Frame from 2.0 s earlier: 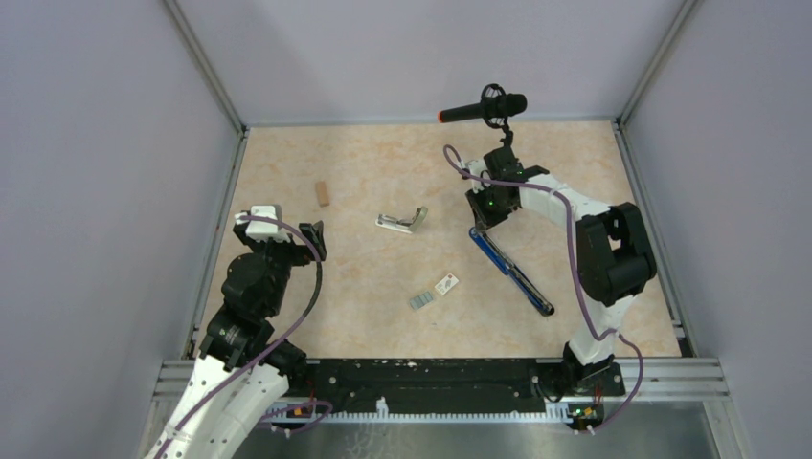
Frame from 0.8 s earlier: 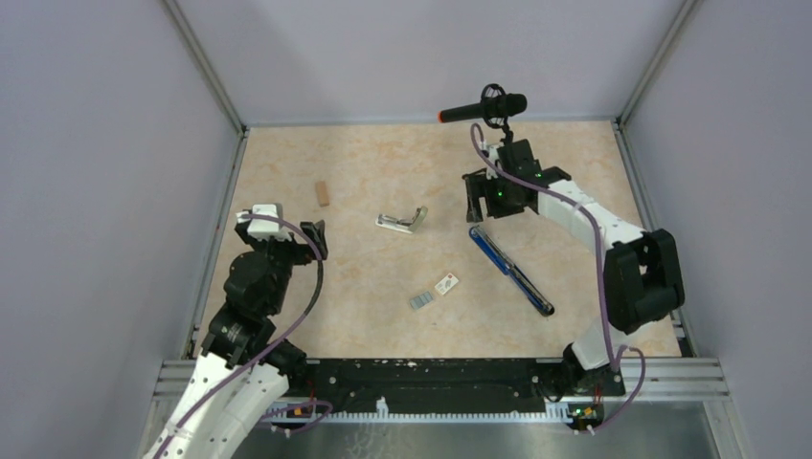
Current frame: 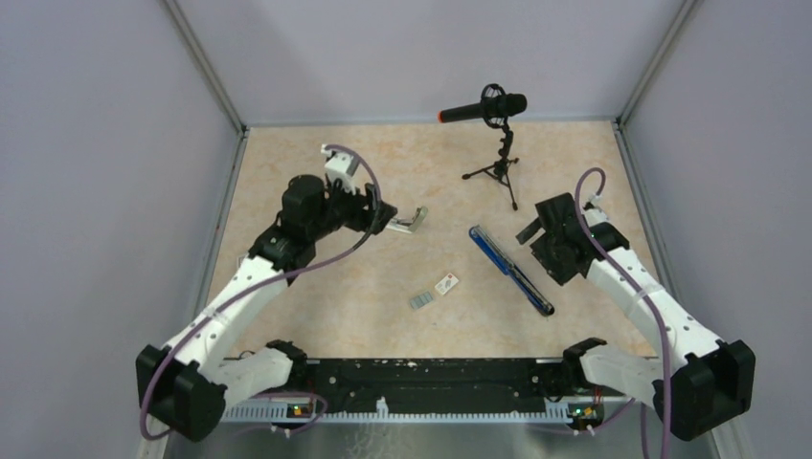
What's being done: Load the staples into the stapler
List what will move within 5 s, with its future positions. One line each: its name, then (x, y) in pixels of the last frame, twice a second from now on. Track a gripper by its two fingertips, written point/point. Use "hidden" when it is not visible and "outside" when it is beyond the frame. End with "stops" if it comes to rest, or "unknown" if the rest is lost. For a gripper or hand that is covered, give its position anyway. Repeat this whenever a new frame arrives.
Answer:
robot's left gripper: (371, 200)/(396, 209) (455, 187)/(472, 197) (473, 210)/(484, 217) (479, 219)/(487, 224) (478, 221)/(484, 225) (476, 224)/(482, 227) (474, 225)/(479, 228) stops
robot's right gripper: (525, 242)/(550, 270) (543, 266)/(564, 298) (544, 280)/(560, 315) (539, 285)/(550, 321) (540, 284)/(548, 319) (546, 285)/(551, 314) (551, 292)/(552, 306) (551, 276)/(552, 290) (545, 259)/(546, 279) (570, 235)/(583, 268) (559, 255)/(574, 287)

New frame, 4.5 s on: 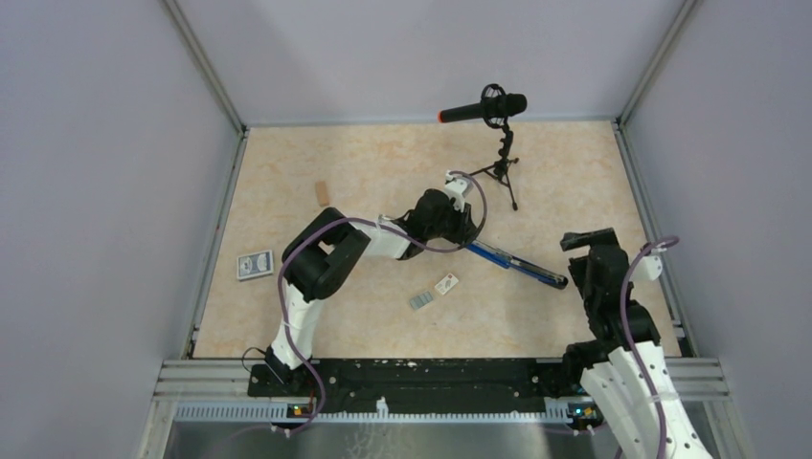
robot's left gripper: (472, 229)/(477, 232) (472, 230)/(477, 233) (472, 231)/(478, 234) (472, 232)/(478, 235) (480, 238)/(487, 242) (482, 237)/(493, 242) (481, 239)/(491, 245) (486, 243)/(491, 246) (486, 242)/(491, 245) (483, 240)/(491, 243) (479, 216)/(487, 219)
robot's right gripper: (569, 235)/(582, 267) (559, 257)/(574, 290) (545, 251)/(556, 274) (540, 254)/(546, 262) (553, 244)/(561, 251) (564, 245)/(573, 250) (564, 246)/(572, 252) (560, 249)/(569, 254) (527, 238)/(545, 244) (525, 234)/(540, 239) (523, 234)/(532, 238)

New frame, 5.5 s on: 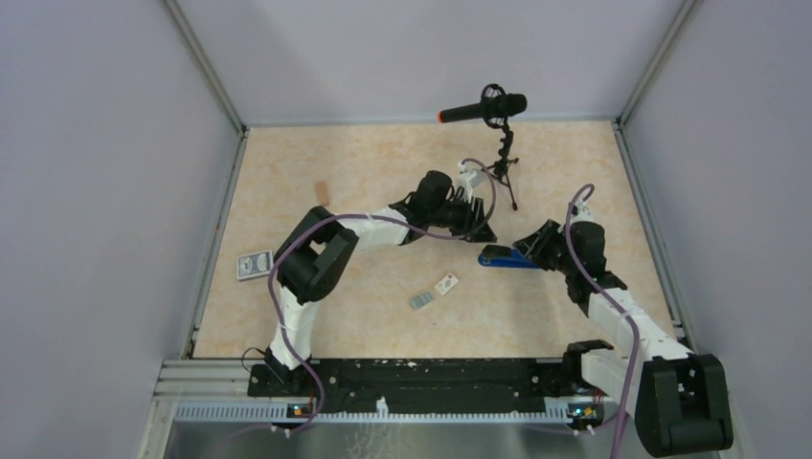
robot's left gripper: (489, 235)/(497, 238) (496, 245)/(498, 246) (485, 255)/(490, 259) (469, 166)/(497, 182) (369, 157)/(395, 160) (376, 202)/(388, 202) (376, 215)/(386, 215) (377, 232)/(387, 231) (358, 211)/(386, 211) (332, 224)/(364, 226) (322, 244)/(354, 242)
robot's right gripper: (515, 243)/(521, 247) (521, 249)/(527, 252) (528, 250)/(534, 254) (504, 230)/(527, 235) (487, 227)/(512, 229) (496, 231)/(525, 234) (507, 228)/(541, 233) (500, 231)/(529, 234) (470, 247)/(492, 247) (427, 272)/(447, 267) (413, 291)/(427, 285)

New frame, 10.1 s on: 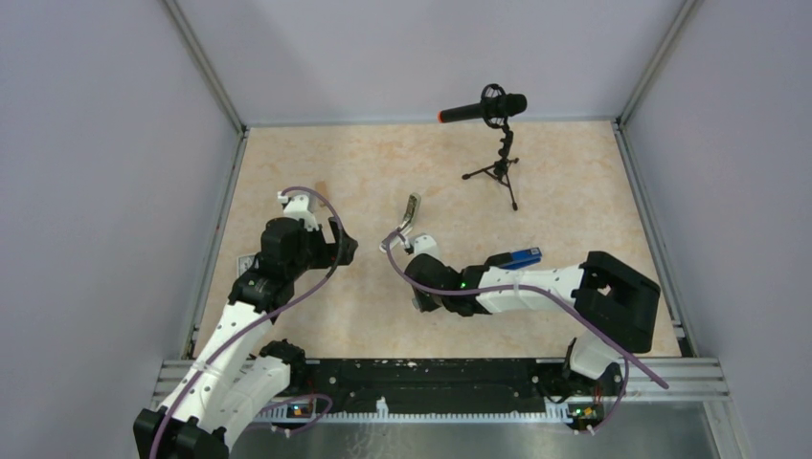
robot's left gripper: (322, 245)/(355, 242) (322, 245)/(355, 242) (322, 245)/(355, 242) (323, 245)/(355, 242) (334, 248)/(364, 243) (354, 239)/(372, 235) (371, 237)/(379, 234) (379, 242)/(386, 239) (398, 254)/(404, 252) (372, 231)/(393, 224) (296, 209)/(333, 204)
robot's right gripper: (418, 298)/(423, 295) (420, 299)/(425, 297) (420, 299)/(425, 296) (421, 298)/(425, 297) (422, 296)/(426, 295) (422, 284)/(426, 282) (433, 276)/(437, 275) (441, 268)/(445, 266) (435, 261)/(438, 259) (422, 252)/(425, 250) (405, 248)/(409, 247)

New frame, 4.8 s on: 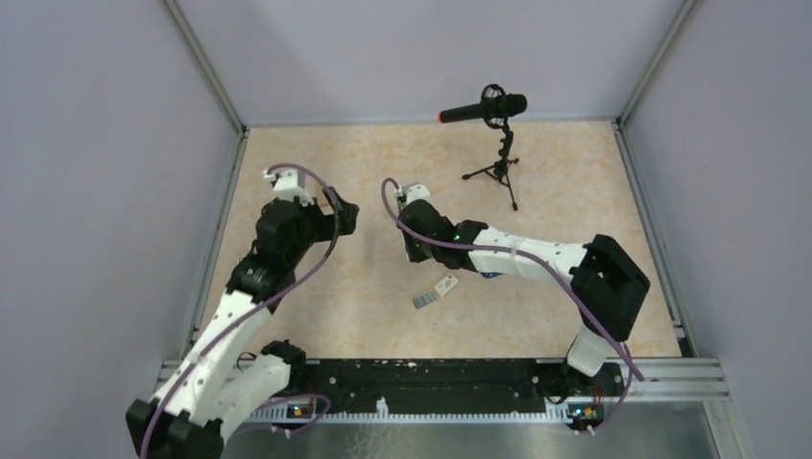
robot's left gripper: (322, 212)/(355, 206) (288, 215)/(326, 211) stops

